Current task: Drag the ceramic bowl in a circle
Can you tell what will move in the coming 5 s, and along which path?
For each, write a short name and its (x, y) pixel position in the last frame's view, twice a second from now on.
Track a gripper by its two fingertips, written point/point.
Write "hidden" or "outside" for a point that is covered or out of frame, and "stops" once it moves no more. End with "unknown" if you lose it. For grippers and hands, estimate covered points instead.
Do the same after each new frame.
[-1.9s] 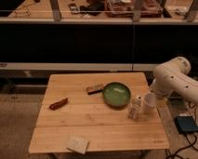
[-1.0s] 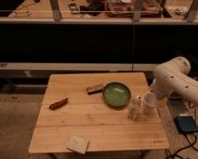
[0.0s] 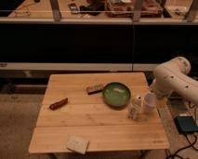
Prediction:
robot's right gripper: (158, 106)/(151, 89) (158, 106)/(151, 89) (159, 103)/(151, 87) (152, 92)/(138, 79) (148, 91)/(132, 80) (152, 81)/(135, 74) (154, 76)/(136, 72) (148, 79)/(131, 76) (135, 79)/(120, 78) stops

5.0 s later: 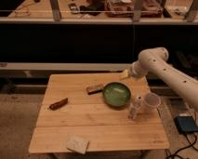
robot's right gripper: (135, 79)/(120, 79) (135, 79)/(120, 79) (135, 79)/(120, 79) (135, 79)/(120, 79) (138, 79)/(123, 80) (139, 80)/(125, 81) (139, 80)/(124, 81) (134, 85)/(122, 87) (133, 85)/(121, 89) (133, 88)/(121, 91) (130, 91)/(122, 92)

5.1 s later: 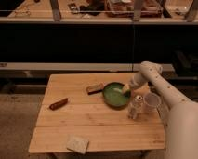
green ceramic bowl: (117, 95) (115, 95) (114, 94) (110, 94) (107, 95) (114, 94) (121, 94) (122, 93) (114, 95) (109, 101) (117, 99)
robot's right gripper: (129, 91)/(122, 92) (128, 90)/(125, 90) (126, 88)/(124, 89) (124, 87)/(122, 87) (118, 88)/(115, 88) (120, 94)/(117, 95) (133, 93)/(131, 94) (137, 88)/(134, 88) (124, 88)/(121, 89) (120, 92)/(118, 93) (128, 96)/(126, 96)

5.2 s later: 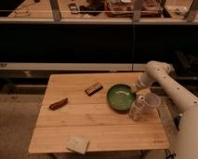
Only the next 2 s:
green ceramic bowl: (121, 98) (119, 91) (110, 88) (111, 95) (114, 103)
robot's right gripper: (134, 91)/(131, 92) (132, 87)/(130, 87) (123, 83)/(121, 83) (117, 88)/(115, 89) (124, 96)/(122, 97)

